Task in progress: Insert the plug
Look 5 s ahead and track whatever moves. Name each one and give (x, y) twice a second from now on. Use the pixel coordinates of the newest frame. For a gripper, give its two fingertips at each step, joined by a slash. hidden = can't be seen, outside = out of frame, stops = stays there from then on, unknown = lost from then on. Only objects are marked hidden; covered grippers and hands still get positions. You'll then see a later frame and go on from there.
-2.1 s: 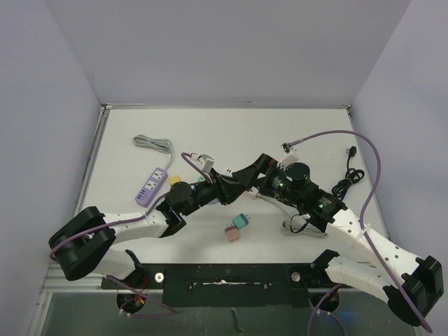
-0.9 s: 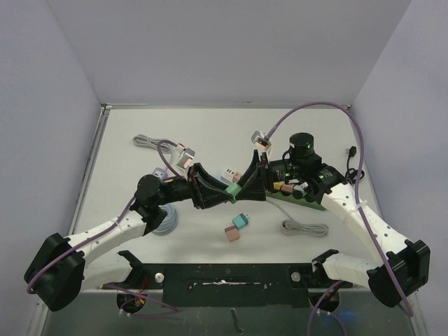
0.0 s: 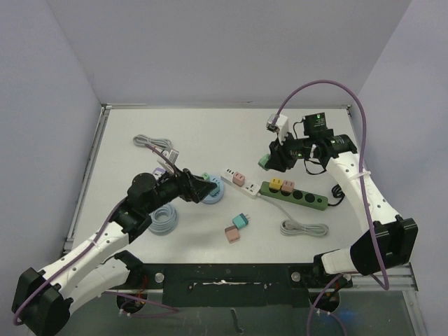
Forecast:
green plug adapter: (265, 162) hidden hidden hidden (299, 188) hidden hidden hidden hidden hidden hidden
green power strip: (294, 196) (294, 196) (294, 196) (294, 196) (294, 196) (294, 196) (294, 195) (294, 195) (294, 193) (290, 179) (288, 175)
yellow plug adapter: (276, 183) (276, 183) (276, 183) (276, 183) (276, 183) (276, 183) (276, 182) (276, 181) (276, 179) (275, 162) (275, 156)
pink plug adapter: (288, 186) (288, 186) (288, 186) (288, 186) (288, 186) (288, 186) (288, 185) (288, 185) (287, 183) (285, 168) (284, 162)
robot's left gripper: (206, 179)/(216, 184) (190, 183)/(201, 188) (190, 189)/(202, 193) (190, 190)/(202, 195) (189, 191)/(202, 196) (189, 191)/(201, 196) stops
robot's right gripper: (266, 164)/(268, 160) (311, 182)/(315, 178) (301, 191)/(304, 186) (298, 191)/(300, 187) (298, 192)/(300, 188) (298, 194)/(299, 190) (299, 196)/(300, 191) (298, 196)/(299, 192) (298, 193)/(300, 188) (295, 179)/(299, 175) (290, 176)/(294, 172)

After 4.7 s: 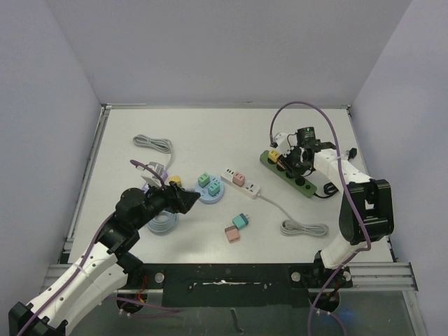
robot's left gripper: (186, 190)/(199, 193) (186, 189)/(199, 193) (186, 190)/(199, 193) (186, 190)/(199, 193) (186, 190)/(199, 193) (189, 193)/(201, 195) (195, 197)/(206, 196) (186, 190)/(197, 187) (185, 193)/(199, 189) (191, 202)/(204, 200) (204, 223)/(212, 219)
robot's right gripper: (291, 174)/(294, 170) (291, 177)/(294, 173) (291, 179)/(294, 175) (291, 176)/(295, 172) (295, 152)/(313, 140) (281, 182)/(294, 184) (247, 211)/(263, 212) (221, 228)/(240, 224) (222, 240)/(235, 234) (223, 237)/(230, 231) (210, 225)/(215, 216)

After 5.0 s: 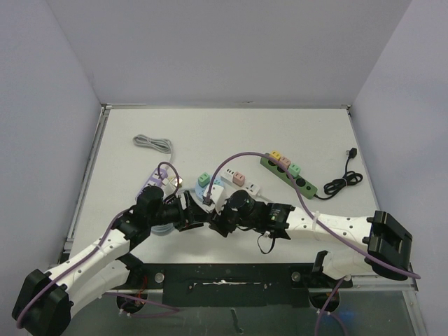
pink plug adapter: hidden hidden (211, 201) (211, 182) (210, 172) (215, 167) (228, 156) (274, 150) (307, 171) (312, 178) (307, 176)
robot's left gripper: (205, 224)/(213, 219) (211, 223)/(213, 221) (209, 204)/(210, 204) (208, 184)/(208, 184) (209, 176)/(209, 175) (208, 174)/(208, 174) (197, 181)/(203, 175) (176, 188)/(190, 185) (178, 199)/(191, 197) stops
robot's right gripper: (210, 225)/(214, 216) (208, 226)/(212, 217) (212, 219)/(222, 202) (222, 176)/(227, 176) (213, 172)/(214, 172) (210, 171)/(211, 171) (227, 155)/(230, 155) (276, 151)/(280, 148) (307, 173)/(311, 170) (307, 180)/(310, 176) (306, 178)/(309, 175)

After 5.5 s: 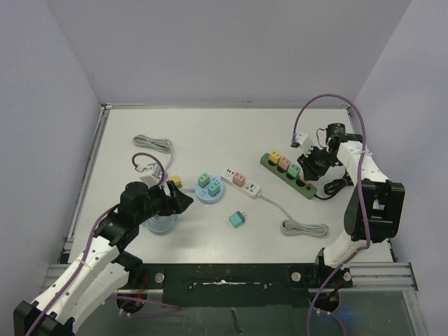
robot's right gripper: (304, 179)/(307, 175) (303, 178)/(305, 174) (302, 179)/(304, 175) (300, 182)/(303, 178) (299, 183)/(301, 179) (299, 180)/(302, 177) (303, 187)/(307, 182) (304, 181)/(306, 179) (302, 185)/(305, 182) (302, 182)/(311, 171) (285, 173)/(299, 165)

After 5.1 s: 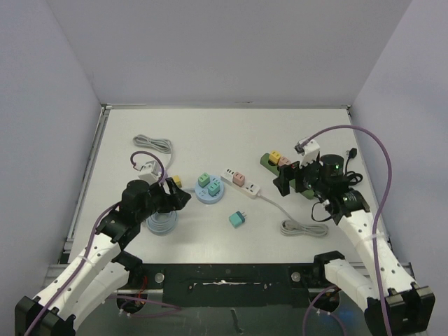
teal plug adapter: (237, 219) (237, 219) (237, 219) (237, 219) (236, 219) (231, 219) (225, 220) (221, 220) (216, 217) (210, 210) (208, 202)
robot's left gripper: (176, 197)/(190, 195) (172, 190)/(187, 189) (174, 191)/(188, 189) (178, 197)/(191, 194) (179, 197)/(191, 195) (185, 204)/(196, 201) (191, 212)/(201, 208) (189, 212)/(199, 207) (198, 218)/(206, 214) (205, 209)/(211, 206) (208, 203)/(210, 203)
robot's right gripper: (275, 180)/(295, 171) (279, 187)/(298, 195) (238, 200)/(260, 208) (234, 211)/(253, 221) (231, 212)/(244, 219) (226, 211)/(233, 214) (220, 211)/(234, 218) (218, 213)/(225, 217) (214, 208)/(220, 212) (209, 201)/(213, 206) (208, 192)/(214, 203)

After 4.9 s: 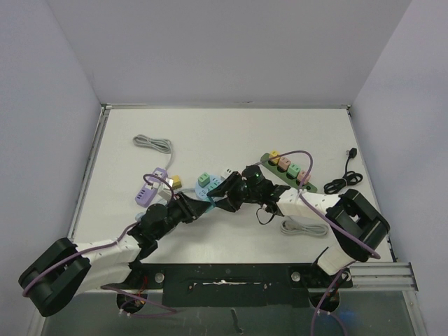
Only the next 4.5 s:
teal plug adapter: (209, 206) (197, 182) (163, 166) (152, 181) (148, 183) (150, 184) (150, 184) (150, 183) (152, 183) (154, 183)
robot's left gripper: (208, 204)/(210, 203) (192, 177)/(196, 176) (157, 167)/(162, 167) (153, 181)/(157, 181) (150, 183)/(155, 184) (152, 184)/(156, 186) (151, 184)/(155, 186) (151, 183)/(155, 185) (155, 182)/(159, 184) (156, 182)/(160, 184)
robot's right gripper: (208, 195)/(212, 203) (231, 172)/(240, 186) (247, 181)/(259, 193) (248, 190)/(261, 199) stops

